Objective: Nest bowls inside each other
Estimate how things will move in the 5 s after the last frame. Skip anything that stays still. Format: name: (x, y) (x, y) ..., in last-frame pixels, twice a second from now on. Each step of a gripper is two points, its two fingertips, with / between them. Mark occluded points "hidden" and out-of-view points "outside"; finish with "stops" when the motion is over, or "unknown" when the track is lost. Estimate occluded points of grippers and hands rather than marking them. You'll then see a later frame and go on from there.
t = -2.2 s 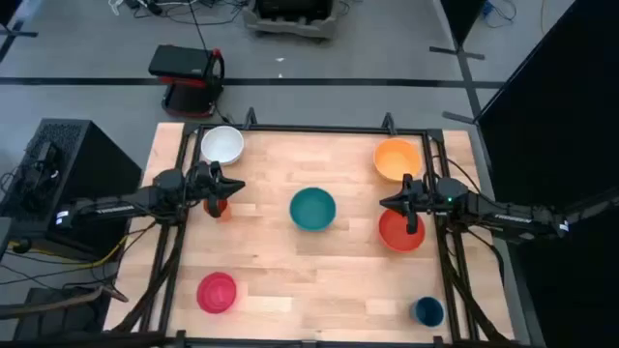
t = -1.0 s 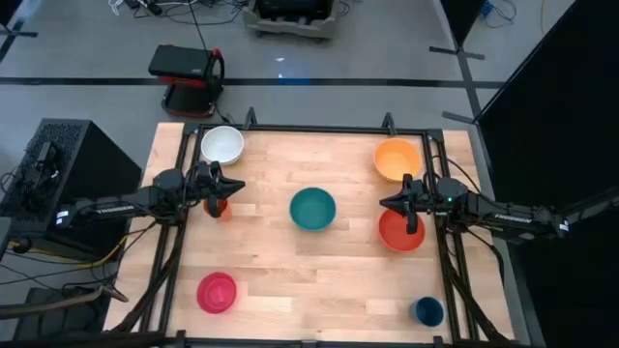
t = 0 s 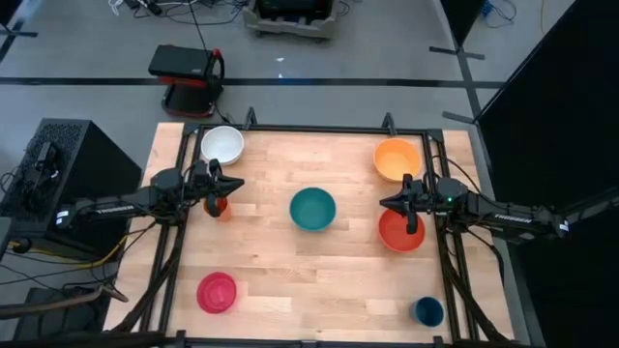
robot's left gripper: (245, 182)/(245, 182) (245, 182)/(245, 182) (245, 182)/(245, 182) (240, 179)/(240, 180) (232, 174)/(232, 174) (240, 171)/(240, 171) (245, 175)/(245, 175) (254, 177)/(254, 177) stops
robot's right gripper: (380, 203)/(380, 203) (380, 202)/(380, 202) (380, 198)/(380, 198) (384, 191)/(384, 191) (386, 189)/(386, 189) (390, 180)/(390, 180) (403, 179)/(403, 179) (397, 197)/(397, 197) (397, 207)/(397, 207) (395, 210)/(397, 208) (393, 210)/(403, 202)

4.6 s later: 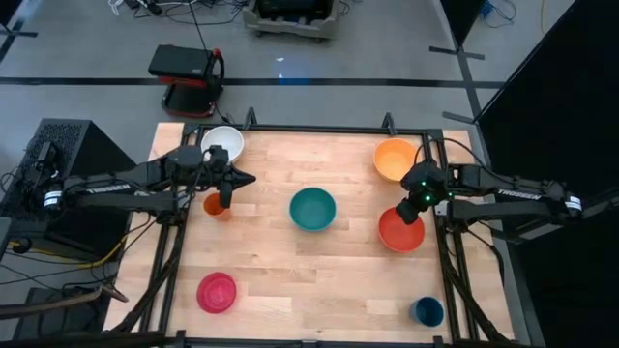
red bowl: (401, 229) (401, 229) (397, 215) (392, 201) (387, 187) (397, 152) (398, 151) (399, 148) (399, 156) (398, 163) (396, 163)
robot's right gripper: (394, 210)/(398, 207) (395, 213)/(405, 204) (399, 216)/(405, 211) (401, 215)/(401, 215) (400, 181)/(400, 181) (414, 151)/(414, 151) (418, 151)/(418, 151) (418, 152)/(418, 152) (419, 159)/(419, 159) (413, 167)/(414, 167) (399, 157)/(409, 158)

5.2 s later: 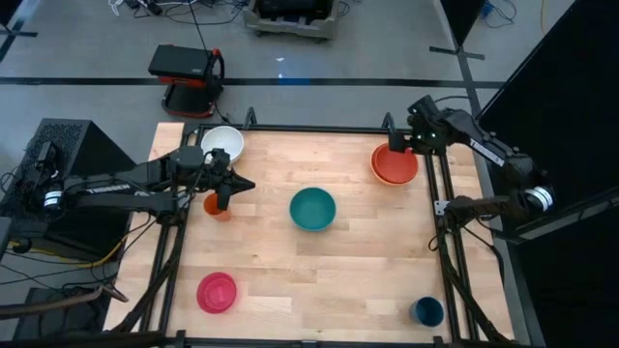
red bowl: (395, 163) (395, 163) (395, 163) (395, 163) (393, 164) (387, 168) (370, 183) (363, 201) (354, 209) (344, 208) (339, 209)
orange bowl: (395, 165) (395, 165) (395, 165) (395, 165) (393, 166) (387, 170) (370, 184) (363, 203) (354, 210) (344, 210) (339, 211)
teal bowl: (312, 209) (312, 209) (312, 209) (312, 209) (312, 209) (312, 209) (312, 209) (309, 210) (303, 210) (294, 211) (289, 211)
robot's right gripper: (394, 152)/(407, 154) (379, 166)/(389, 161) (373, 181)/(383, 174) (373, 184)/(384, 176) (374, 189)/(384, 180) (375, 187)/(375, 187) (358, 206)/(358, 206) (354, 231)/(354, 231) (340, 234)/(340, 234) (330, 233)/(330, 233) (324, 232)/(325, 229)

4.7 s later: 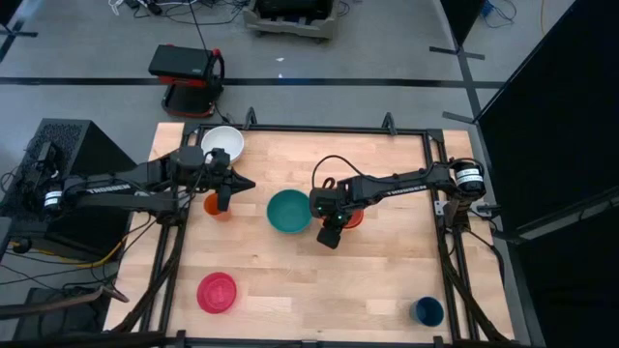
robot's left gripper: (255, 185)/(255, 185) (255, 185)/(255, 185) (259, 188)/(259, 188) (269, 201)/(269, 202) (270, 201)/(272, 205) (267, 200)/(271, 205) (276, 199)/(278, 200) (284, 186)/(284, 186) (268, 190)/(271, 194) (262, 196)/(273, 209) (269, 201)/(275, 208)
robot's right gripper: (327, 233)/(328, 232) (321, 234)/(324, 227) (320, 207)/(326, 198) (334, 165)/(341, 159) stops

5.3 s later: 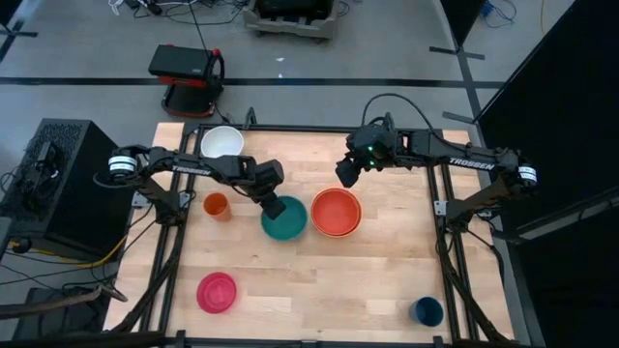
red bowl: (337, 212) (337, 212) (337, 212) (335, 213) (320, 216) stops
orange bowl: (337, 214) (337, 214) (337, 214) (335, 215) (320, 217) stops
teal bowl: (284, 218) (302, 198) (326, 202) (333, 211) (319, 211) (321, 215) stops
robot's left gripper: (275, 203)/(276, 204) (296, 181)/(296, 181) (321, 182)/(321, 182) (327, 192)/(327, 192) (314, 191)/(314, 191) (314, 199)/(314, 199) (315, 198)/(315, 198) (323, 188)/(325, 193) (285, 148)/(290, 156) (280, 129)/(287, 135) (243, 146)/(250, 152)
robot's right gripper: (337, 164)/(345, 156) (344, 160)/(351, 153) (357, 152)/(365, 145) (364, 145)/(372, 138) (364, 145)/(372, 138) (365, 145)/(372, 138) (364, 145)/(372, 138) (363, 145)/(372, 137) (363, 145)/(372, 137) (364, 145)/(373, 137) (364, 139)/(373, 131)

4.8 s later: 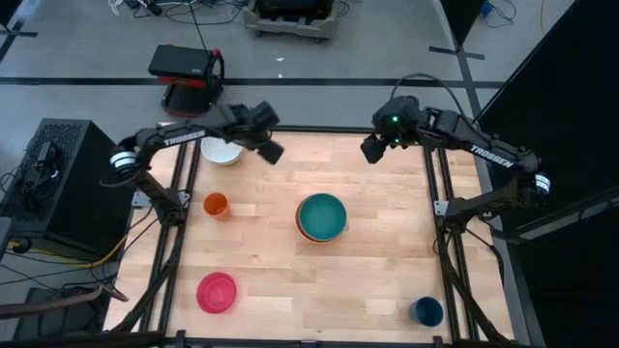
white bowl: (222, 146) (223, 146) (224, 147) (226, 146) (242, 145) (295, 154) (311, 178) (324, 199) (325, 208) (323, 209) (322, 213)
robot's left gripper: (258, 138)/(265, 144) (227, 149)/(237, 157) (227, 159)/(237, 166) (235, 164)/(235, 165) (263, 155)/(263, 155) (290, 177)/(290, 177) (304, 201)/(304, 201) (308, 216)/(308, 216) (309, 224)/(309, 224) (308, 227)/(308, 227) (306, 228)/(304, 230)
robot's right gripper: (364, 141)/(373, 133) (364, 139)/(373, 131) (363, 139)/(373, 131) (363, 140)/(371, 133) (364, 138)/(373, 131) (366, 132)/(375, 126) (369, 128)/(378, 122) stops

